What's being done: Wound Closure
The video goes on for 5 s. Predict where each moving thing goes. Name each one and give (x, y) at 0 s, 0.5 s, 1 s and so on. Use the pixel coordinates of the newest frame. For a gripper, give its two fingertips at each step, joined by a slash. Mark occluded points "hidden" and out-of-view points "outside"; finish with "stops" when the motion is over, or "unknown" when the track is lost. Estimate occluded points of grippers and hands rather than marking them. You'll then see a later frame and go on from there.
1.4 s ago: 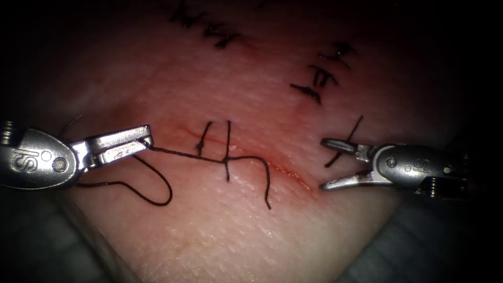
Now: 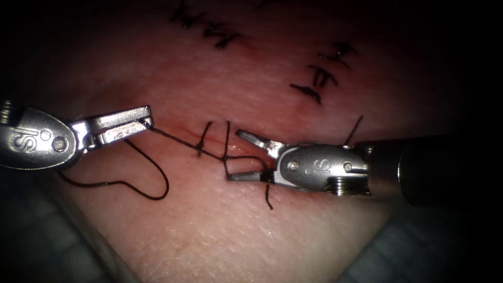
right gripper: (237, 132)/(228, 177) (221, 131)/(212, 175) (205, 129)/(197, 173) (189, 128)/(182, 171) (179, 128)/(171, 171) (173, 133)/(169, 152) (185, 126)/(177, 162) (214, 131)/(203, 175) (200, 129)/(189, 171) (181, 132)/(172, 164) (178, 144)/(175, 154)

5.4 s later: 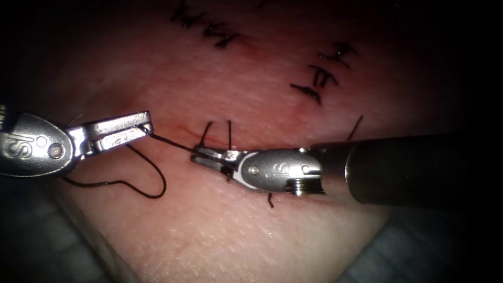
long black suture thread: (145, 164) (143, 156) (169, 189) (196, 222) (180, 229) (176, 229) (175, 229) (156, 230) (139, 231) (148, 240) (182, 267)
curved suture needle: (62, 151) (62, 151) (62, 151) (62, 151) (64, 155) (64, 156) (64, 156) (64, 156) (64, 157) (67, 172) (80, 224)
left gripper: (149, 116)/(151, 128) (143, 103)/(145, 115) (210, 171)/(213, 183) (277, 239)/(280, 251) outside (269, 281)/(271, 282) (246, 265)/(252, 282) outside outside outside (240, 214)/(254, 279)
right gripper: (194, 149)/(191, 158) (254, 129)/(241, 172) (311, 124)/(298, 165) (368, 118)/(354, 158) (380, 116)/(366, 156) (378, 118)/(364, 158) (375, 119)/(361, 159) (371, 117)/(357, 158) (366, 116)/(352, 157) (364, 119)/(350, 160) (363, 120)/(350, 161)

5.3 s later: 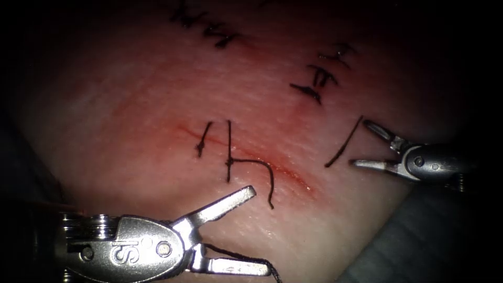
long black suture thread: (209, 256) (220, 246) (214, 246) (205, 249) (195, 252) stops
left gripper: (254, 190)/(270, 269) (270, 239)/(273, 260) (254, 256)/(258, 265) (230, 266)/(237, 273) (207, 276)/(216, 281) (193, 236)/(204, 258) (181, 183)/(195, 227) (204, 172)/(214, 218) (236, 170)/(241, 215) (273, 186)/(275, 228) (281, 187)/(281, 227)

